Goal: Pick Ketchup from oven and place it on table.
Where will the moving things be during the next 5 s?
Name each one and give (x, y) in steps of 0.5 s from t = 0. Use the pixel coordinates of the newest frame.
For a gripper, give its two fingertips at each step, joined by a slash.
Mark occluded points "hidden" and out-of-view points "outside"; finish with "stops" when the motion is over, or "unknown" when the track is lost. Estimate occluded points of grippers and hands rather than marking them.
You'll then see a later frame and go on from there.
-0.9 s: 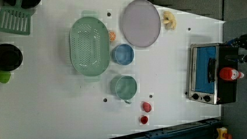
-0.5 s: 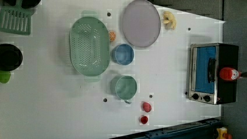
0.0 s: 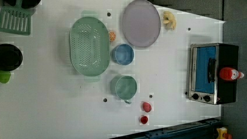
red ketchup bottle: (231, 74) (231, 74) (231, 74) (232, 75) (237, 68) (222, 57) (183, 62) (176, 69) (169, 71) (166, 69) (166, 69)
black robot gripper: outside outside (240, 68)/(240, 84) (234, 67)/(234, 83) (235, 68)/(235, 82) outside (175, 54)/(188, 66) (169, 63)/(180, 73) (163, 65)/(172, 76) (173, 55)/(181, 69) (234, 39)/(238, 60)

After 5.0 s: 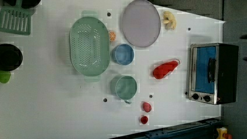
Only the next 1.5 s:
black robot gripper: (240, 38)/(243, 59) (235, 56)/(244, 76) (232, 57)/(240, 75) (229, 56)/(238, 75)

